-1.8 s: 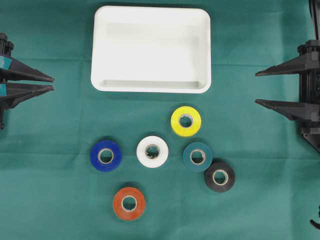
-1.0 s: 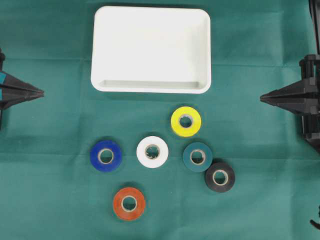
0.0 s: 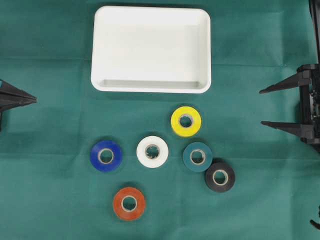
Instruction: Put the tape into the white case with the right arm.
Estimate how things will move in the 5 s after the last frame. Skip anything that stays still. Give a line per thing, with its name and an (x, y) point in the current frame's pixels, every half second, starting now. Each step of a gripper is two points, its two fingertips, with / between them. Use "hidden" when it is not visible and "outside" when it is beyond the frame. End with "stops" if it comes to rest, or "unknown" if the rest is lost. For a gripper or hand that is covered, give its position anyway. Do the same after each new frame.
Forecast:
right gripper: (259, 92)/(261, 122) (259, 113)/(265, 142) (247, 117)/(254, 146) (229, 124)/(237, 153) (187, 142)/(197, 171) (140, 164)/(150, 191) (119, 175)/(130, 201) (114, 176)/(125, 203) (118, 173)/(128, 199) (118, 174)/(128, 198) (122, 181)/(128, 197)

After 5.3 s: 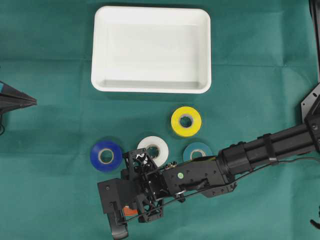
red tape roll: (130, 202) (129, 204) (127, 192) (121, 116) (121, 92) (121, 67) (120, 51) stops
right gripper: (124, 186)/(128, 197) (124, 189)/(128, 200) (123, 177)/(127, 188) (119, 101)/(121, 112) (120, 76)/(121, 87) (121, 52)/(121, 63) (123, 33)/(121, 51) (149, 39)/(145, 65) (188, 55)/(184, 82) (220, 67)/(218, 95) (235, 73)/(233, 101)

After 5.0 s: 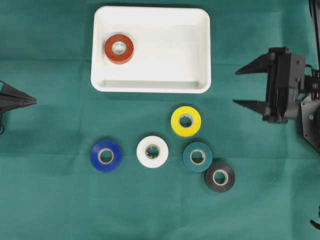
right gripper: (235, 73)/(233, 101) (238, 105)/(242, 132) (238, 122)/(246, 150) (215, 130)/(224, 157) (180, 138)/(189, 165) (153, 145)/(161, 172) (151, 146)/(159, 172) (149, 150)/(161, 174) (148, 150)/(159, 174) (150, 152)/(158, 171) (152, 154)/(157, 167)

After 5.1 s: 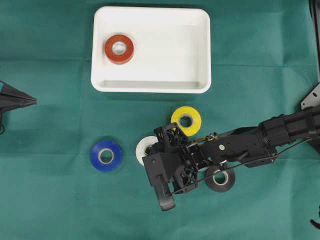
white tape roll: (151, 151) (151, 143) (151, 118) (154, 61) (158, 25) (154, 29) (150, 39) stops
right gripper: (153, 155)/(157, 166) (152, 147)/(156, 158) (152, 122)/(154, 133) (154, 65)/(153, 77) (158, 29)/(155, 41) (156, 26)/(152, 43) (166, 24)/(160, 51) (197, 35)/(192, 60) (223, 48)/(218, 74) (237, 62)/(233, 88) (247, 81)/(247, 107)

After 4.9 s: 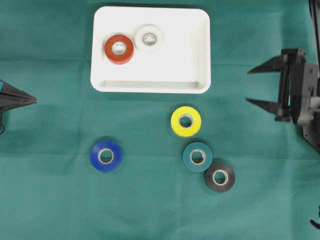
right gripper: (247, 72)/(245, 99) (247, 95)/(249, 121) (245, 98)/(248, 124) (229, 104)/(233, 129) (202, 111)/(208, 137) (186, 115)/(192, 140) (184, 113)/(189, 138) (185, 110)/(188, 136) (183, 109)/(186, 134) (182, 107)/(184, 126) (181, 105)/(183, 117)

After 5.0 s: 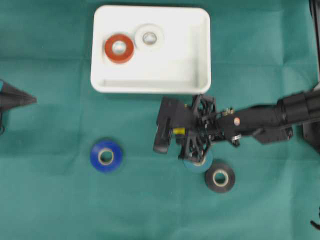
yellow tape roll: (183, 119) (183, 119) (183, 110) (183, 81) (189, 45) (190, 34) (185, 39) (182, 44) stops
right gripper: (181, 104)/(183, 116) (181, 104)/(183, 115) (182, 94)/(183, 106) (183, 66)/(183, 77) (192, 30)/(190, 41) (194, 19)/(191, 30) (193, 18)/(187, 37) (194, 20)/(186, 45) (206, 30)/(198, 54) (224, 44)/(214, 67) (243, 58)/(231, 80)

